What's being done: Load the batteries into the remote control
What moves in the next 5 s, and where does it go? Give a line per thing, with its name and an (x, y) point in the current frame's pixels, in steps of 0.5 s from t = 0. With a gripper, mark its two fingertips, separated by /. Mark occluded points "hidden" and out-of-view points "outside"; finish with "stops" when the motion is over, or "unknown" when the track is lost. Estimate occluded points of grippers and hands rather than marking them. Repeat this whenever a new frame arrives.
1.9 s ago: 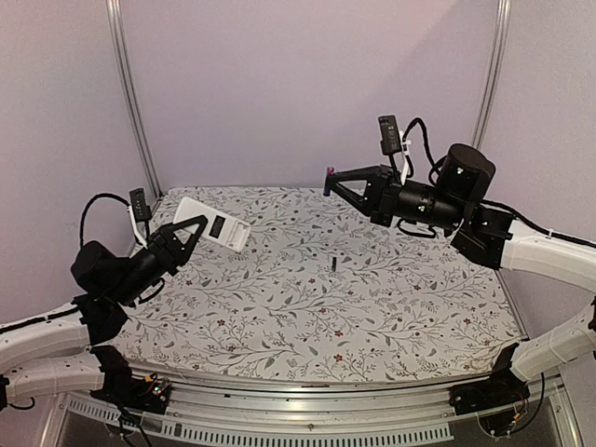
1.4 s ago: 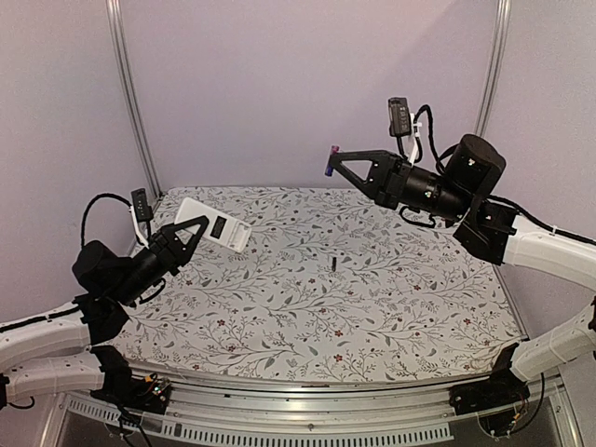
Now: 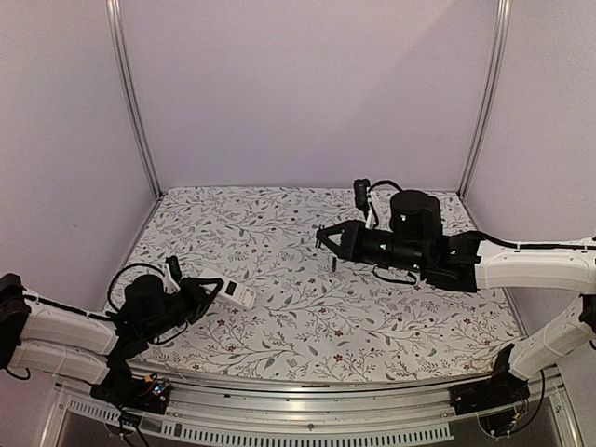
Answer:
white remote control: (228, 290) (236, 306) (240, 306) (240, 305) (238, 308) (238, 308) (238, 308) (238, 308) (245, 310) (265, 317) (276, 320)
small dark battery: (319, 237) (321, 237) (322, 233) (327, 225) (334, 215) (341, 218) (347, 220) (351, 223) (357, 226) (367, 227) (372, 236)
robot's left gripper: (220, 285)/(221, 282) (233, 302)/(234, 298) (233, 300)/(241, 272) (209, 310)/(230, 281) (213, 239)/(251, 242) (222, 279)/(234, 314) (219, 284)/(222, 316) (233, 295)/(233, 326) (247, 306)/(248, 327) (269, 315)/(272, 334) (276, 313)/(281, 342)
robot's right gripper: (320, 234)/(321, 234) (322, 236)/(323, 236) (322, 227)/(323, 227) (324, 224)/(325, 224) (334, 212)/(335, 212) (342, 211)/(343, 211) (347, 217)/(347, 217) (349, 221)/(350, 221) (356, 222)/(357, 221) (367, 219)/(368, 219) (374, 241)/(375, 241)

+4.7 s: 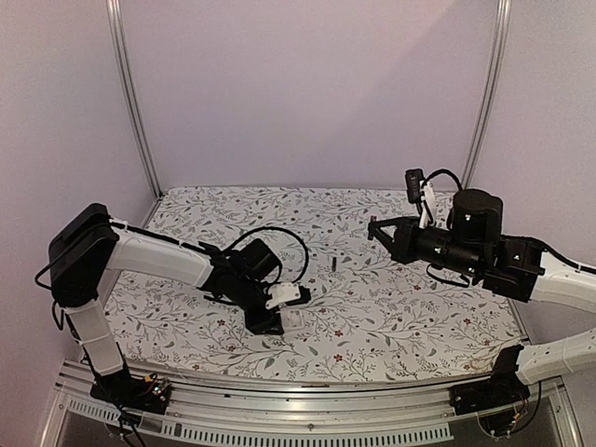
white remote control: (275, 319) (277, 321) (278, 323) (280, 325) (308, 333) (325, 335) stops
small dark battery: (372, 228) (373, 242) (374, 256) (375, 270) (377, 274) (375, 286) (352, 305) (339, 316) (336, 323) (338, 326) (340, 330)
robot's left gripper: (278, 315)/(281, 334) (264, 314)/(268, 345) (258, 312)/(264, 339) (275, 323)/(278, 341) (312, 330)/(314, 350) (318, 330)/(320, 360) (304, 329)/(310, 364) (297, 330)/(306, 365) (299, 330)/(309, 363) (301, 330)/(311, 362) (305, 329)/(315, 361)
robot's right gripper: (372, 225)/(373, 225) (376, 248)/(377, 248) (377, 258)/(378, 258) (375, 267)/(376, 267) (382, 271)/(383, 271) (376, 283)/(377, 283) (351, 300)/(353, 300) (336, 311)/(337, 311) (333, 320)/(334, 320) (338, 322)/(339, 321) (338, 327)/(340, 327)

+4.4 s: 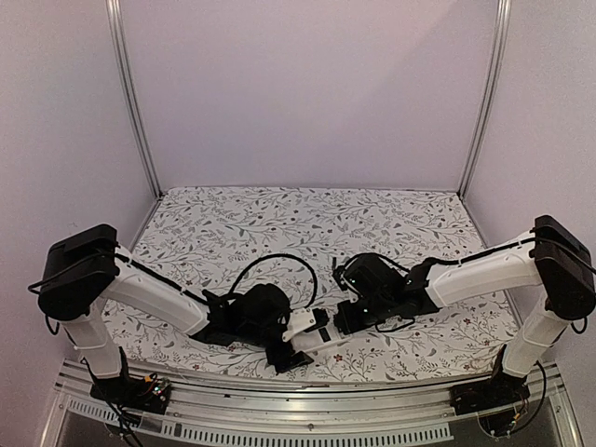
robot's left gripper: (301, 330)/(311, 362) (304, 330)/(314, 361) (311, 331)/(318, 354) stops
robot's right gripper: (337, 321)/(338, 321) (338, 327)/(339, 326) (338, 330)/(340, 330) (339, 331)/(342, 331) (340, 335)/(347, 333) (335, 308)/(341, 307) (335, 314)/(339, 313) (337, 317)/(341, 316) stops

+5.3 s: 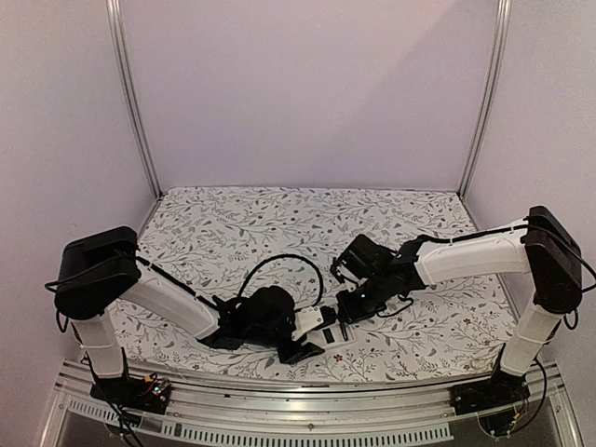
robot's right gripper: (339, 319)/(343, 317) (340, 321)/(342, 320) (337, 324)/(339, 323) (337, 324)/(342, 323) (341, 328)/(347, 326) (337, 321)/(341, 320) (339, 323)/(341, 323) (339, 324)/(340, 324) (341, 326)/(341, 326) (340, 327)/(340, 327) (336, 335)/(336, 335)

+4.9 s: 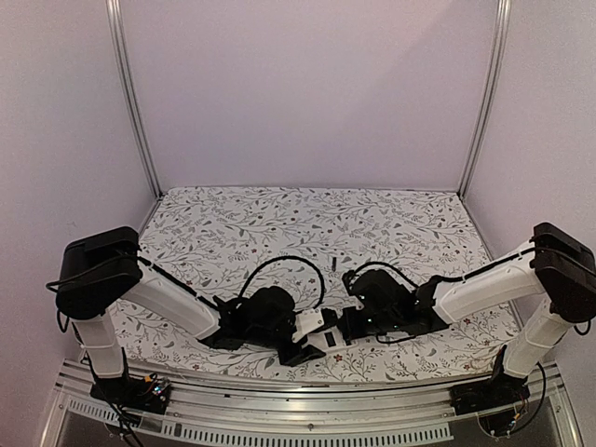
robot's left gripper: (316, 335)/(322, 355) (316, 334)/(321, 354) (316, 334)/(322, 354) (316, 334)/(322, 354) (316, 334)/(322, 354) (316, 334)/(322, 354) (316, 334)/(322, 354) (318, 333)/(323, 353) (304, 322)/(314, 356) (273, 280)/(296, 309) (269, 284)/(293, 311)
robot's right gripper: (339, 329)/(339, 329) (333, 347)/(333, 347) (358, 339)/(362, 338) (348, 327)/(351, 327) (346, 331)/(347, 331) (346, 332)/(346, 332) (345, 331)/(345, 331) (360, 280)/(362, 280) (345, 249)/(352, 248) (330, 256)/(348, 252) (330, 258)/(340, 256)

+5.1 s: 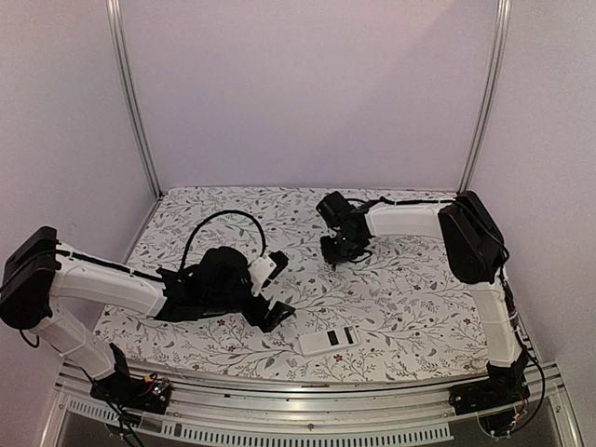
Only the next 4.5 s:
small dark battery: (334, 264) (336, 266) (333, 258) (317, 223) (306, 191) (307, 194) (307, 198) (320, 223) (335, 251) (332, 257)
robot's left gripper: (269, 284)/(293, 311) (269, 284)/(293, 311) (267, 275)/(292, 301) (262, 248)/(286, 271) (285, 229)/(305, 257) (284, 213)/(305, 242) (296, 200)/(315, 227) (275, 230)/(299, 270) (297, 270)/(306, 301) (329, 287)/(322, 303)
robot's right gripper: (330, 258)/(340, 257) (335, 262)/(338, 262) (336, 260)/(338, 260) (311, 177)/(312, 177) (303, 178)/(303, 177) (302, 184)/(303, 183) (302, 186)/(303, 185) (327, 210)/(328, 209) (331, 242)/(333, 242) (328, 248)/(329, 249)

